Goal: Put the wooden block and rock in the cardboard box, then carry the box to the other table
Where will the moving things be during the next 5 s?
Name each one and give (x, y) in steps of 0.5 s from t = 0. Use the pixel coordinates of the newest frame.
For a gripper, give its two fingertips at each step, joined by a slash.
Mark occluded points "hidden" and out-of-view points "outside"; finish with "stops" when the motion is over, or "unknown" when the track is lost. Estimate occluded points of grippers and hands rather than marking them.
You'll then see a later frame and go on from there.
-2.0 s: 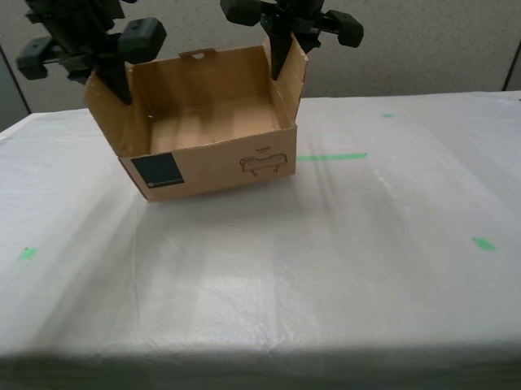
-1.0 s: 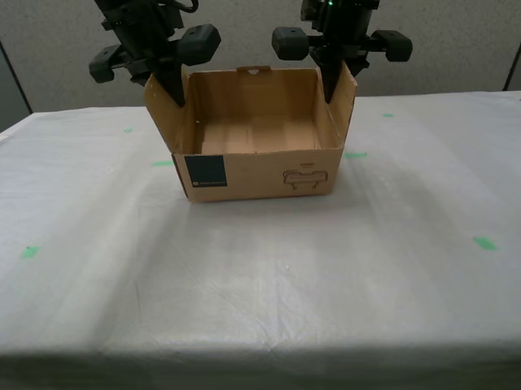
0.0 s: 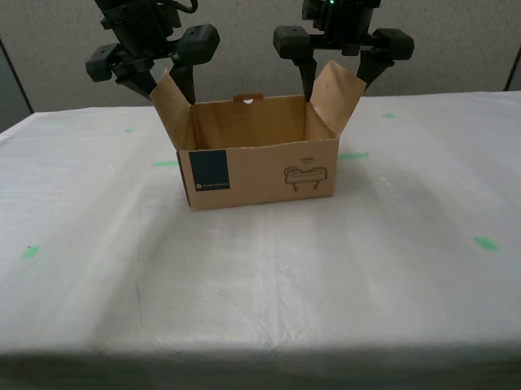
left gripper: (160, 103)/(193, 104) (157, 101)/(196, 99) (155, 94)/(197, 91) outside outside (16, 22)/(68, 4) (14, 29)/(67, 12) (11, 39)/(64, 22) stops

